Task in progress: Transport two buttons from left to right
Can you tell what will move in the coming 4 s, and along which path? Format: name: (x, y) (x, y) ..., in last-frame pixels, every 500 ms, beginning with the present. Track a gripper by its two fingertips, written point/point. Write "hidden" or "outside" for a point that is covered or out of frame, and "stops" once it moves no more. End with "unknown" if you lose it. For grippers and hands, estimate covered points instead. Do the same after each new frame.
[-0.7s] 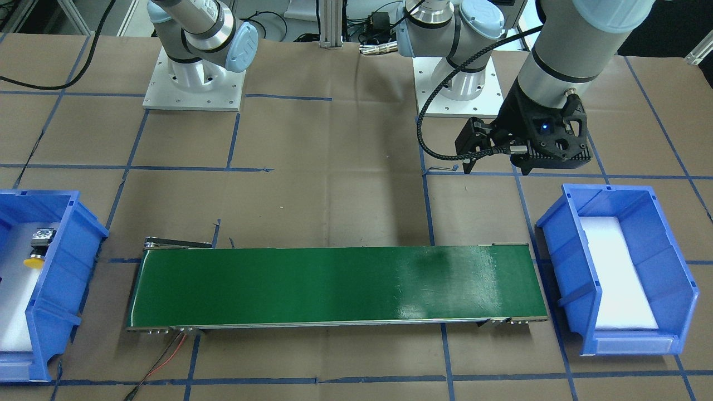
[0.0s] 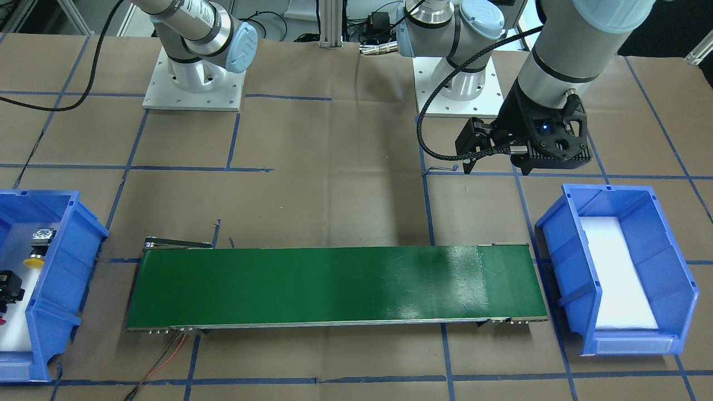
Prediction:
robot's right gripper: (18, 294)/outside (25, 297)/(3, 299) (23, 299)/outside outside (23, 237)/outside (165, 156)/(107, 149) (210, 146)/(155, 140) (213, 142)/(158, 136) (212, 137)/(158, 132)

